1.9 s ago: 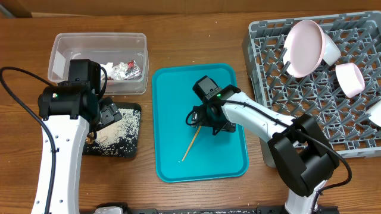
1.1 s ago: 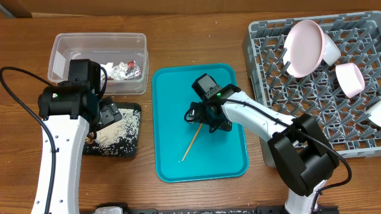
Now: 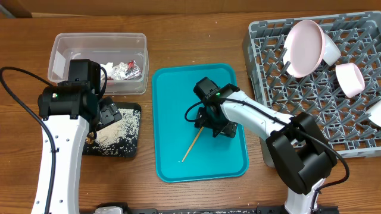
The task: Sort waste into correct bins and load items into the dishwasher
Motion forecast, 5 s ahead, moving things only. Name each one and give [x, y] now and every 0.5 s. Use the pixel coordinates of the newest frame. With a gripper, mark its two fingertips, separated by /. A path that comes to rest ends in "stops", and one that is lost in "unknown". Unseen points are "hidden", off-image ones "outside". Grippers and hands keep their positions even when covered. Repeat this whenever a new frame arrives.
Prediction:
wooden chopstick: [200, 131] [209, 137] [207, 136] [229, 122] [257, 104] [284, 86] [276, 101] hidden hidden hidden hidden
robot's left gripper: [76, 135]/[108, 118] [76, 135]/[108, 118] [76, 135]/[108, 118] [76, 135]/[108, 118] [76, 135]/[108, 118] [76, 135]/[108, 118] [76, 135]/[108, 118] [76, 135]/[108, 118] [76, 135]/[108, 118] [73, 132]/[105, 115] [73, 127]/[105, 109]
robot's right gripper: [202, 127]/[225, 134] [205, 132]/[213, 135] [208, 134]/[210, 135] [210, 135]/[210, 135] [237, 93]/[237, 93] [284, 80]/[284, 80] [274, 95]/[274, 95] [266, 98]/[276, 96] [255, 95]/[269, 94] [255, 66]/[282, 67] [287, 61]/[314, 70]

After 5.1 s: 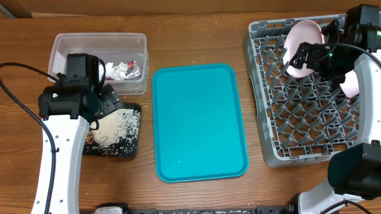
robot's left gripper: [79, 121]/[109, 103] [94, 128]/[126, 114] [86, 149]/[120, 136] [86, 153]/[120, 139] stops
robot's right gripper: [290, 64]/[318, 74] [301, 66]/[333, 75] [294, 108]/[327, 113] [291, 116]/[323, 122] [289, 115]/[321, 121] [285, 115]/[314, 122] [277, 121]/[308, 122] [280, 118]/[314, 113] [276, 118]/[310, 111] [273, 121]/[304, 118] [273, 121]/[303, 118]

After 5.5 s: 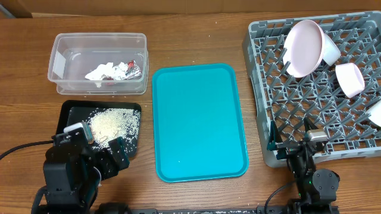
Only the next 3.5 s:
robot's left gripper: [86, 154]/[120, 140] [85, 153]/[119, 140] [98, 129]/[126, 122] [101, 128]/[131, 124] stops

